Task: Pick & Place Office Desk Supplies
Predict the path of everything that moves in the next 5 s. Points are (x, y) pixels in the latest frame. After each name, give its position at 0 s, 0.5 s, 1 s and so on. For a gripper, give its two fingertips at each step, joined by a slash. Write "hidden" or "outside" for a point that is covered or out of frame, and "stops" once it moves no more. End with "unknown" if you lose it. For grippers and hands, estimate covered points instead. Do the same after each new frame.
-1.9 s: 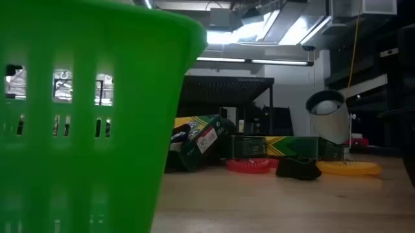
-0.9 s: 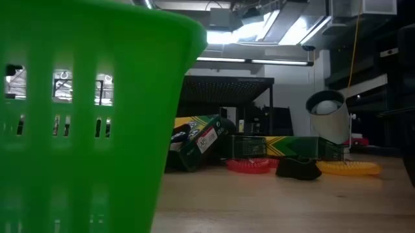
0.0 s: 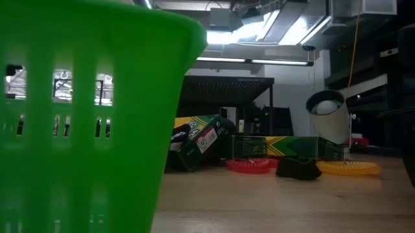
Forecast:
robot's left gripper: (31, 73)/outside (31, 73)/outside (31, 73)/outside (31, 73)/outside (31, 73)/outside (31, 73)/outside (35, 69)/(1, 71) (60, 65)/(36, 69) (75, 48)/(57, 53) outside outside
robot's right gripper: outside/(412, 32) outside/(413, 32) outside/(412, 32) outside/(412, 31) outside/(412, 31) outside/(412, 31) outside/(412, 31) outside outside outside/(354, 4) outside

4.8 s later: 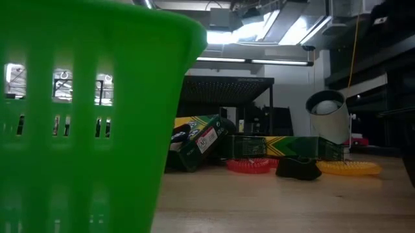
robot's left gripper: outside outside outside (108, 51)/(103, 42) (145, 50)/(140, 43) (151, 97)/(141, 94) (125, 131)/(113, 133) (122, 146)/(112, 149) (125, 169)/(114, 173) (121, 134)/(120, 134) (52, 7)/(52, 7)
robot's right gripper: outside outside outside outside/(339, 12) (294, 37)/(296, 45) (272, 35)/(276, 40) (273, 30)/(276, 37) stops

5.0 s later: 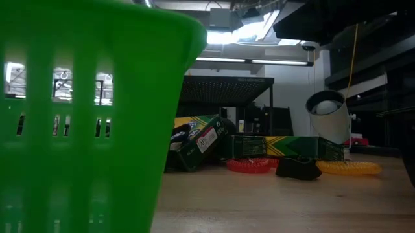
robot's left gripper: (52, 7)/(52, 7) outside outside outside (101, 22)/outside (172, 83)/(166, 69) (192, 118)/(194, 110) (174, 130)/(178, 124) (168, 151)/(172, 150) (168, 148)/(168, 148) (181, 57)/(181, 57)

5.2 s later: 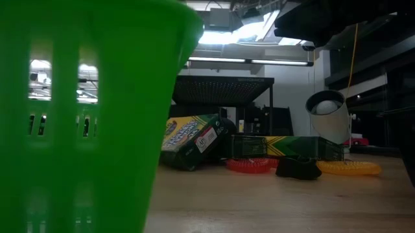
green and yellow marker box: (190, 142) (190, 142) (190, 142) (190, 142) (190, 142) (190, 142) (190, 142) (190, 142) (184, 150) stops
robot's left gripper: outside outside outside outside (39, 43)/(4, 20) (180, 39)/(174, 31) (195, 92)/(187, 94) (211, 108)/(203, 112) (215, 131)/(204, 137) (210, 131)/(209, 132) (187, 54)/(186, 54)

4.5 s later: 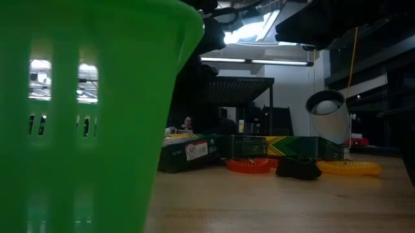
robot's left gripper: (210, 131)/(209, 132) (187, 54)/(186, 54) (46, 16)/(45, 16) outside outside outside outside (153, 95)/(144, 97) (200, 107)/(195, 111) (218, 117)/(212, 123) (220, 127)/(214, 134)
robot's right gripper: (275, 31)/(275, 39) (275, 31)/(275, 39) (276, 33)/(276, 41) (276, 33)/(276, 41) (276, 33)/(276, 41) (276, 32)/(275, 40) (276, 32)/(275, 40) (274, 36)/(274, 43) (315, 39)/(310, 48) outside/(342, 3) outside/(343, 3)

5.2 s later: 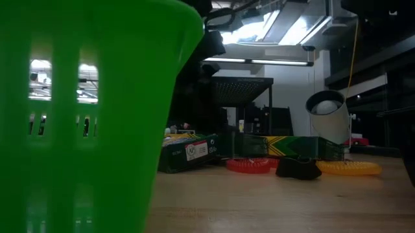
black fabric piece: (224, 133) (226, 130) (211, 122) hidden hidden hidden hidden hidden hidden hidden hidden
robot's left gripper: (224, 131)/(219, 139) (230, 123)/(230, 123) (202, 114)/(202, 114) (132, 33)/(132, 33) outside outside outside outside (229, 74)/(221, 76) (288, 118)/(279, 124) (302, 116)/(294, 121)
robot's right gripper: outside/(343, 3) outside/(342, 3) outside/(344, 2) outside/(344, 2) outside/(344, 2) outside/(344, 2) outside/(342, 4) outside/(342, 4) outside/(342, 4) outside outside

